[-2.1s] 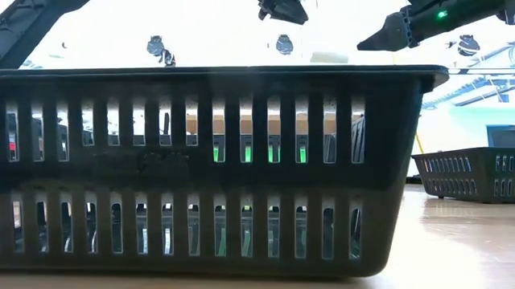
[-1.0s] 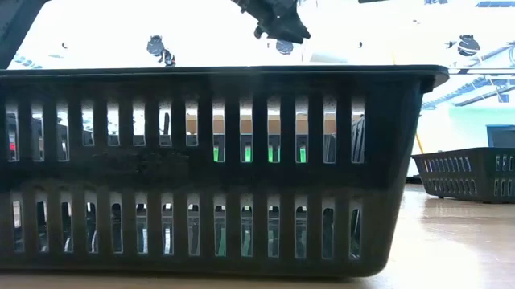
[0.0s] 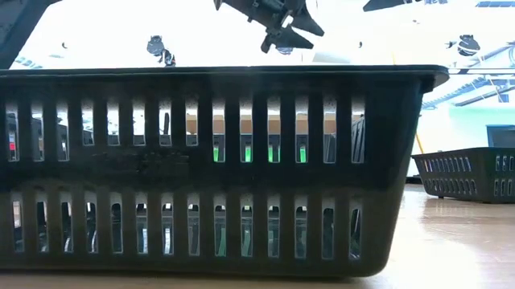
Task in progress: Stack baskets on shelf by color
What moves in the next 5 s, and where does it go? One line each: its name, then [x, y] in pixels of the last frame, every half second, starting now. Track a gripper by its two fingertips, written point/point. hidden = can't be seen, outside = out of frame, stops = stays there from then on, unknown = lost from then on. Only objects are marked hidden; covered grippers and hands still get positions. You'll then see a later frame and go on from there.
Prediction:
white plastic basket: [328, 48] [323, 46] [315, 42] [313, 42] [315, 56] hidden hidden hidden hidden hidden hidden
green plastic basket: [262, 166] [262, 166] [262, 166] [262, 166] [262, 166] [262, 166] [262, 166] [262, 166] [262, 166] [236, 91] [229, 59]
robot's left gripper: [314, 43]/[324, 32] [318, 36]/[318, 36] [301, 19]/[301, 19] [298, 21]/[298, 20] [301, 34]/[303, 34] [283, 31]/[286, 28] [231, 64]/[234, 60] [183, 89]/[187, 88] [186, 89]/[190, 87] [166, 60]/[169, 56] [146, 68]/[149, 63]
robot's right gripper: [364, 8]/[368, 7] [364, 8]/[368, 7] [364, 9]/[368, 8] [364, 8]/[368, 7] [364, 9]/[368, 8] [363, 31]/[366, 30] [338, 64]/[332, 68] [300, 131]/[288, 133] [292, 170]/[279, 166] [243, 70]/[243, 70] [242, 53]/[242, 53]

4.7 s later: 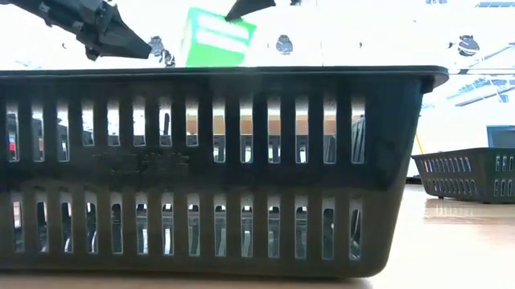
green plastic basket: [219, 41] [235, 72] [251, 103] [257, 112] hidden hidden hidden hidden hidden hidden hidden
robot's left gripper: [150, 57]/[152, 51] [148, 73]/[151, 70] [148, 74]/[151, 70] [147, 74]/[151, 70] [149, 72]/[153, 68] [181, 58]/[184, 54] [192, 62]/[196, 61] [201, 46]/[205, 45] [204, 17]/[208, 15] [205, 12]/[209, 10] [212, 20]/[216, 18]
robot's right gripper: [228, 22]/[228, 22] [249, 75]/[249, 75] [254, 84]/[254, 84] [262, 84]/[263, 82] [341, 44]/[337, 46] outside outside outside outside/[412, 11] outside outside

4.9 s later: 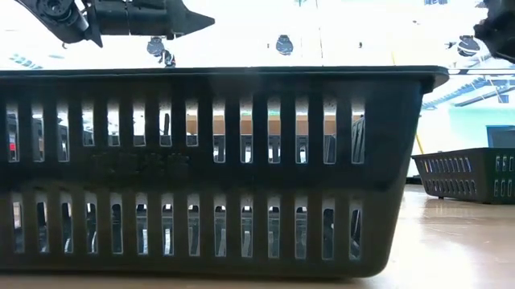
green plastic basket: hidden hidden [365, 24] [273, 22] [259, 51] [262, 63] hidden [259, 100] stops
robot's left gripper: [212, 21]/[216, 20] [214, 19]/[218, 18] [215, 28]/[219, 27] [199, 37]/[203, 36] [194, 50]/[197, 48] [189, 65]/[192, 63] [188, 66]/[191, 64] [186, 69]/[190, 67] [220, 41]/[223, 41] [260, 57]/[260, 58] [259, 81]/[258, 82]
robot's right gripper: outside outside outside outside [252, 55]/[252, 55] [260, 77]/[260, 77] [260, 79]/[260, 78] [247, 47]/[249, 46] [288, 3]/[287, 7] [331, 71]/[329, 74] [339, 71]/[336, 74]

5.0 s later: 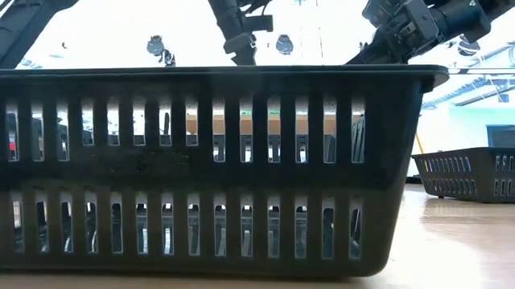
green plastic basket: [259, 100] [259, 100] [257, 79] [258, 87] [259, 100] [259, 102] [259, 104] stops
robot's left gripper: [259, 81]/[258, 82] [257, 82]/[256, 83] [258, 66]/[258, 66] [259, 70]/[260, 70] [253, 82]/[254, 82] [259, 79]/[259, 79] [259, 104]/[260, 108] [259, 109]/[255, 113] [254, 112]/[251, 114] [259, 110]/[258, 110] [259, 109]/[259, 111]

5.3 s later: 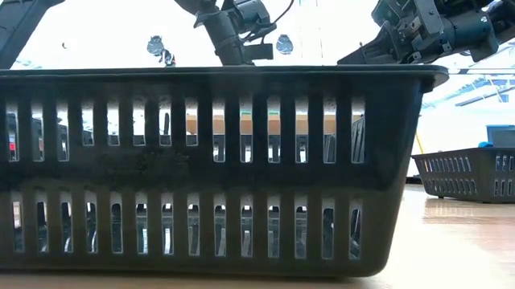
robot's left gripper: [259, 109]/[258, 111] [273, 98]/[274, 101] [259, 72]/[262, 75] [258, 59]/[260, 59] [257, 101]/[258, 103] [271, 91]/[273, 90] [261, 97]/[261, 99] [258, 92]/[258, 95] [234, 43]/[236, 41] [85, 88]/[92, 79] outside
robot's right gripper: [338, 63]/[335, 68] [338, 63]/[335, 68] [341, 59]/[337, 63] [342, 25]/[335, 31] [332, 35]/[326, 40] [332, 34]/[326, 40] [332, 35]/[326, 41] [332, 35]/[326, 40] [327, 37]/[321, 42] [316, 39]/[310, 43] [312, 14]/[309, 18]

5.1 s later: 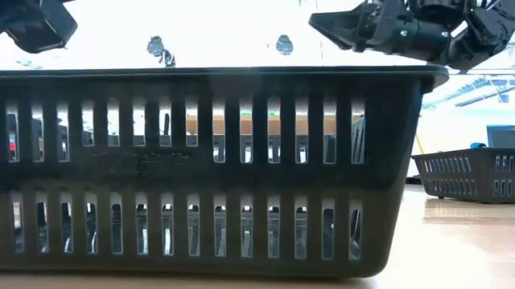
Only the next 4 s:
green plastic basket: hidden hidden [2, 63] [70, 88] [184, 130] [230, 158] [230, 166] [230, 166] [230, 145]
robot's left gripper: outside outside outside [40, 8]/[41, 6] [214, 114]/[215, 114] [230, 148]/[234, 143] [199, 63]/[206, 60] [160, 78]/[166, 76] [157, 61]/[162, 55]
robot's right gripper: [310, 17]/[308, 20] [308, 16]/[307, 19] [307, 20]/[306, 23] [306, 27]/[304, 30] [301, 40]/[297, 44] [303, 74]/[298, 80] [276, 104]/[270, 107] [239, 134]/[234, 135] [245, 166]/[244, 165]

